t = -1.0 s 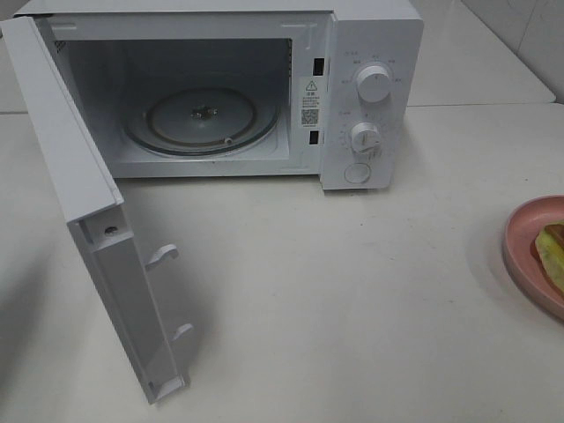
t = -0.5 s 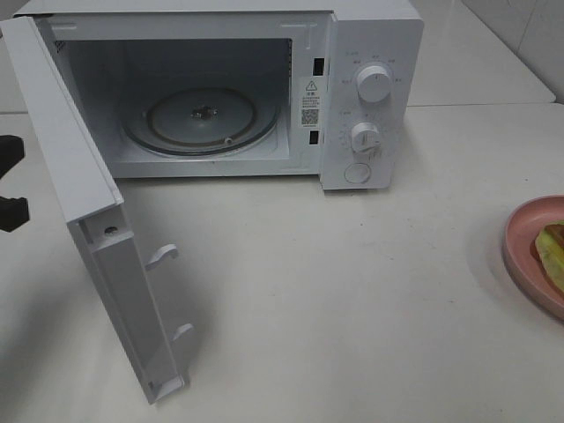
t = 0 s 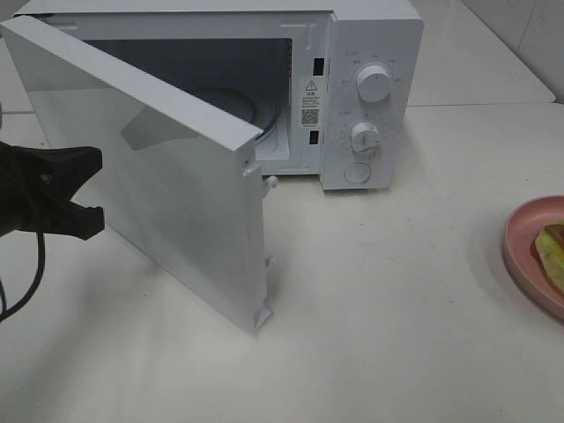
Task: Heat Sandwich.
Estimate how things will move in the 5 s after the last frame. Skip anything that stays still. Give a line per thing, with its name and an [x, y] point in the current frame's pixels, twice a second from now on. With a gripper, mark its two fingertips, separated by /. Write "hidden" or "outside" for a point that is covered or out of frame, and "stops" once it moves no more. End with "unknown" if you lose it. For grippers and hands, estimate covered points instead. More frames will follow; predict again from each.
white microwave door: [144, 169] [176, 137] [181, 121] [181, 115] [180, 110] [180, 108] stops
black robot gripper: [100, 158]/[102, 219] [156, 144]/[179, 202] [214, 123]/[253, 173] [241, 96]/[291, 135] [270, 98]/[322, 132] [280, 95]/[332, 128] [284, 91]/[336, 124] [288, 90]/[340, 123] [298, 94]/[353, 130] [305, 126]/[353, 158] [286, 155]/[317, 195]

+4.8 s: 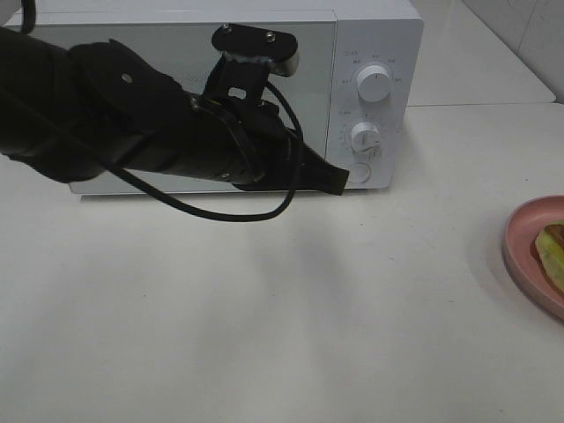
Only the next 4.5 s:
black robot gripper: [308, 155]/[346, 182] [253, 155]/[273, 214] [114, 141]/[131, 211] outside outside outside outside outside outside outside

